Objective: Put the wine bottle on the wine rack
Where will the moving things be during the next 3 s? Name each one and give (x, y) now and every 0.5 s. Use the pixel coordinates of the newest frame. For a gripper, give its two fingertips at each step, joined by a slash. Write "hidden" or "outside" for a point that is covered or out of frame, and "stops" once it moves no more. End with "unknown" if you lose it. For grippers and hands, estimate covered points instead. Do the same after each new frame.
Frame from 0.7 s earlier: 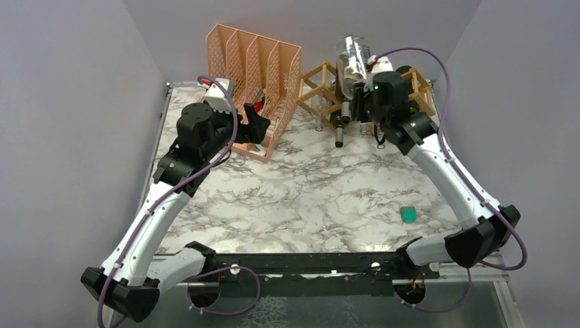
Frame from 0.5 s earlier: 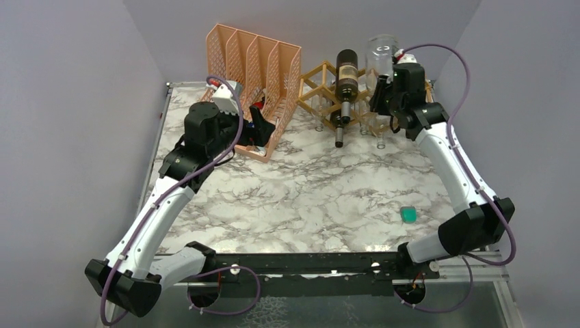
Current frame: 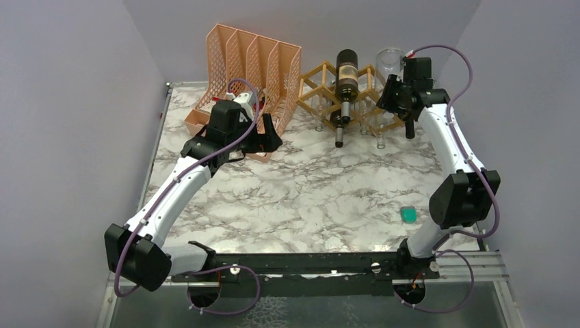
robot's left gripper: (257, 142)/(281, 142) (257, 143)/(280, 145) (255, 140)/(279, 144) (255, 140)/(279, 144) (247, 130)/(273, 135) (225, 111)/(256, 117) (197, 105)/(233, 112)
robot's right gripper: (379, 104)/(387, 106) (385, 110)/(393, 112) (386, 109)/(395, 110) (385, 99)/(403, 101) (398, 97)/(418, 103) (411, 141)/(432, 151) (426, 145)/(450, 155)

